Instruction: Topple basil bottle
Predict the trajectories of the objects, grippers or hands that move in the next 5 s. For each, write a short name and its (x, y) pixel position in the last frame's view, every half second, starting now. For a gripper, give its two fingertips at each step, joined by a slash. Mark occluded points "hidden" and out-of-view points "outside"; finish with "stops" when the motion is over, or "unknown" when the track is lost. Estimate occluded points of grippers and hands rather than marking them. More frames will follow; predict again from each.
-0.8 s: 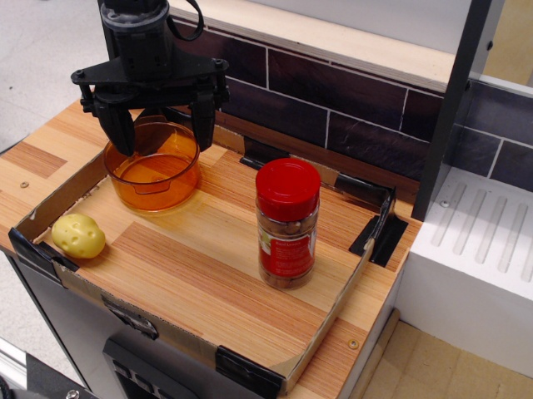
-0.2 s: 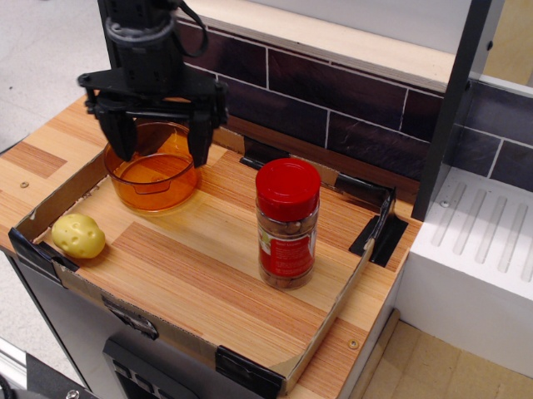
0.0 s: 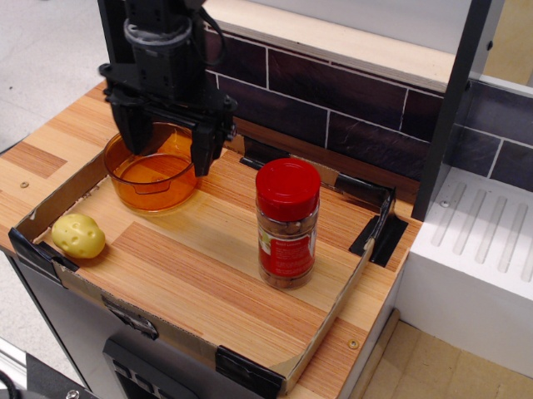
spice bottle with red cap and label: (287, 224) (287, 224) (287, 224) (287, 224) (287, 224) (297, 219) (309, 209) (319, 190) (317, 185) (309, 197) (309, 212)
black robot gripper: (138, 155)/(202, 175) (160, 148)/(193, 188) (209, 148)/(206, 195) (252, 152)/(233, 204) (286, 164)/(263, 219) (297, 164)/(281, 216) (309, 163)/(304, 214) (307, 161)/(317, 212) (289, 169)/(317, 213) (255, 203)/(299, 242) (232, 240)/(282, 276)

